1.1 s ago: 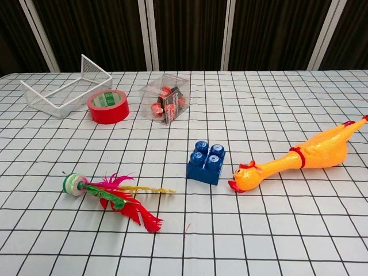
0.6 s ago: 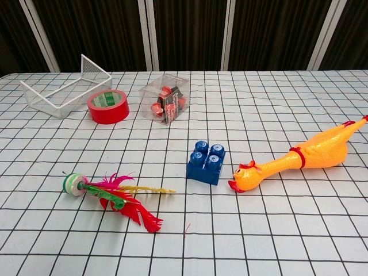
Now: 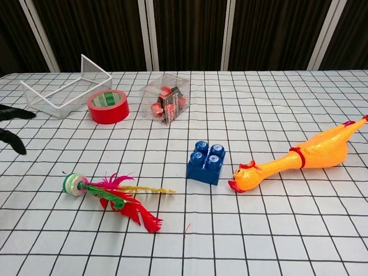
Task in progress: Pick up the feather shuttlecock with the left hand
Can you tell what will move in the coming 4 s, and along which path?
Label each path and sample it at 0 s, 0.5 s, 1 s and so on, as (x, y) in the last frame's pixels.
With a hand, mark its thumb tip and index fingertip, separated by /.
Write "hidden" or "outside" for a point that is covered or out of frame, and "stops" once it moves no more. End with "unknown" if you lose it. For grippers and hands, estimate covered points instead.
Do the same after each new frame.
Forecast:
colorful feather shuttlecock: (112, 196) (112, 196) (112, 196) (112, 196) (110, 189) (108, 161) (105, 143) (101, 138) (86, 142)
left robot hand: (0, 187)/(25, 154) (76, 202)/(95, 180) (102, 212)/(113, 197) (112, 208)/(116, 202) (107, 182)/(109, 179) (93, 152)/(97, 148) (83, 141)/(88, 135) (77, 138)/(83, 132) (69, 155)/(88, 117)

